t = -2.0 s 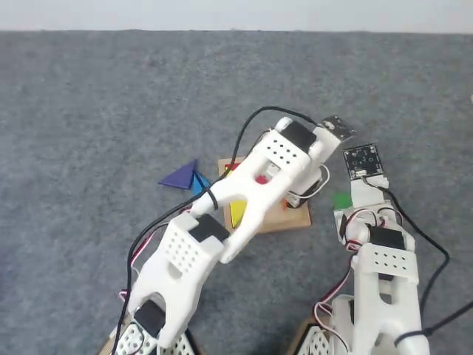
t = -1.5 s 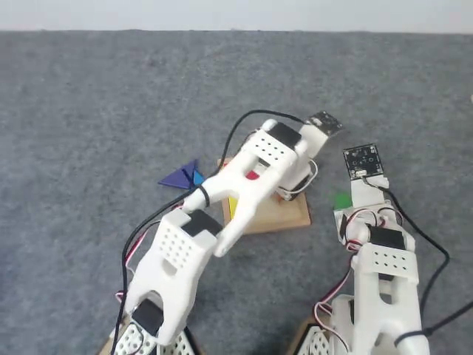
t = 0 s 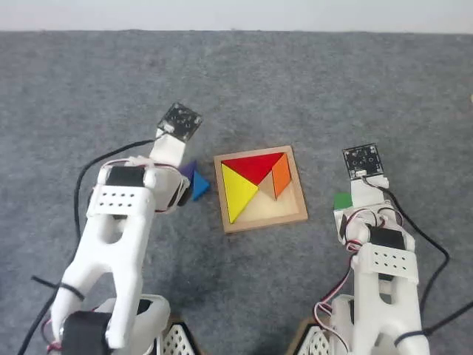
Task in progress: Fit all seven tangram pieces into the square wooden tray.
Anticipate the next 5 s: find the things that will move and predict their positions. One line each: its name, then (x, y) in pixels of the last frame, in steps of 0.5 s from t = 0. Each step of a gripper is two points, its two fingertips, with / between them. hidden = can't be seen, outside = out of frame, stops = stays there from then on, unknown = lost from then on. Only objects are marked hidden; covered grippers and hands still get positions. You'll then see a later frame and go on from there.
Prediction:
green square: (347, 204) (347, 204) (347, 204) (347, 204) (347, 204) (347, 204) hidden (347, 204) (344, 204) (337, 203) hidden
left gripper: (171, 189)/(185, 196) (178, 184)/(195, 191) (185, 180)/(204, 186) (190, 180)/(209, 185) (177, 175)/(197, 178) (160, 172)/(180, 173) stops
right gripper: (347, 222)/(358, 220) (346, 223)/(357, 221) (345, 224)/(357, 222) (347, 223)/(359, 221) (352, 217)/(368, 214) (343, 203)/(367, 198) (331, 206)/(361, 198) (329, 205)/(359, 195) (326, 206)/(357, 197) (323, 204)/(350, 197) (296, 194)/(318, 182)

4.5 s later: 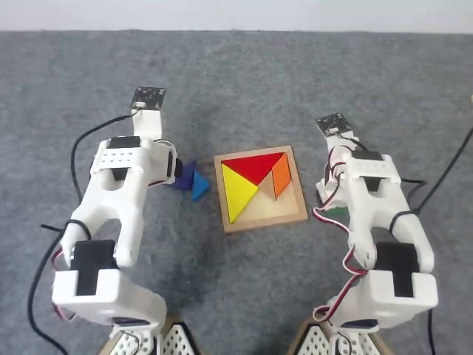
green square: (337, 203) hidden hidden hidden hidden (264, 202) stops
purple triangle: (181, 177) (181, 177) (181, 177) (181, 177) (181, 177) (181, 177) (181, 177) (181, 177) (180, 177) (173, 177) (171, 177)
left gripper: (160, 172)/(180, 173) (156, 172)/(176, 173) (139, 173)/(159, 173) (139, 173)/(159, 173) (138, 170)/(158, 170) (138, 169)/(158, 169) (139, 167)/(159, 168) (143, 166)/(161, 172) (171, 172)/(189, 187) (166, 164)/(187, 179) (165, 167)/(185, 184)
right gripper: (323, 204)/(350, 197) (296, 194)/(318, 182) (247, 217)/(260, 195) (250, 216)/(261, 194) (252, 213)/(266, 192) (252, 211)/(271, 190) (266, 209)/(287, 189) (320, 229)/(342, 213) (328, 236)/(347, 224) stops

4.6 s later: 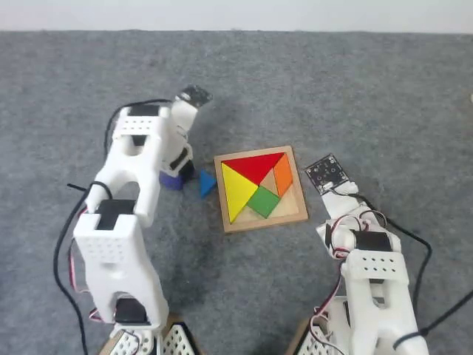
purple triangle: (171, 177) (171, 177) (168, 176) (165, 167) hidden (278, 186) (276, 194) (283, 203) stops
left gripper: (166, 162)/(186, 177) (165, 168)/(185, 185) (164, 171)/(182, 188) (161, 161)/(177, 174) (214, 162)/(230, 174) (256, 174)/(273, 184) (272, 186)/(289, 196) (280, 197)/(296, 208) (282, 199)/(298, 211) (283, 196)/(301, 211) (285, 188)/(305, 204)
right gripper: (328, 236)/(347, 224) (328, 235)/(347, 223) (328, 234)/(347, 223) (329, 234)/(347, 222) (329, 233)/(347, 222) (346, 231)/(366, 225) (359, 231)/(379, 228) stops

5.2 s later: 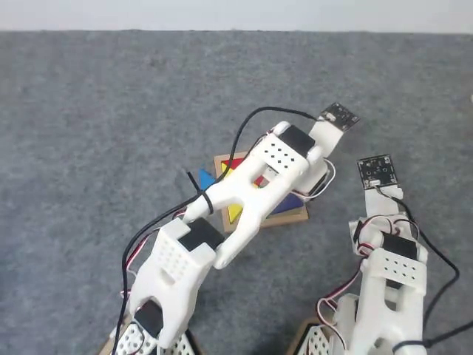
left gripper: (287, 184)/(307, 200) (279, 184)/(300, 197) (261, 159)/(282, 169) (218, 161)/(239, 170) (187, 182)/(207, 192) (191, 180)/(212, 190) (198, 180)/(219, 191) (191, 183)/(212, 195) (197, 180)/(217, 191) (198, 180)/(216, 190) (196, 183)/(212, 192)

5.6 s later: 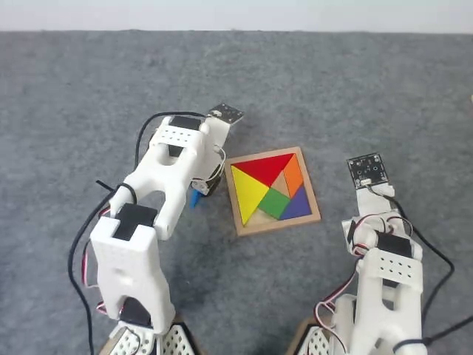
small blue triangle: (197, 192) hidden hidden hidden hidden hidden hidden (256, 210) stops
left gripper: (194, 186)/(207, 195) (231, 202)/(238, 215) (260, 215)/(262, 230) (259, 212)/(261, 227) (258, 209)/(260, 224) (257, 206)/(260, 225) (253, 193)/(260, 211) (248, 178)/(259, 194) (201, 178)/(218, 187) (169, 191)/(186, 195) (166, 204)/(180, 208)
right gripper: (353, 229)/(372, 226) (368, 230)/(387, 228) (380, 231)/(400, 231) (382, 232)/(402, 232) (384, 232)/(404, 234) (381, 231)/(401, 232) (380, 231)/(400, 231) (380, 231)/(400, 231) (350, 226)/(368, 222) (327, 232)/(340, 227) (322, 240)/(333, 235)

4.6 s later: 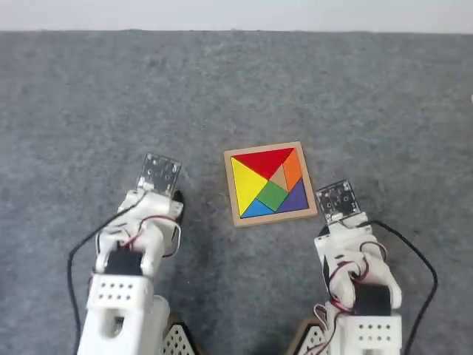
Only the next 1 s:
left gripper: (164, 194)/(180, 197) (167, 207)/(180, 211) (169, 208)/(180, 211)
right gripper: (324, 234)/(336, 229) (321, 241)/(332, 237) (321, 251)/(331, 246)

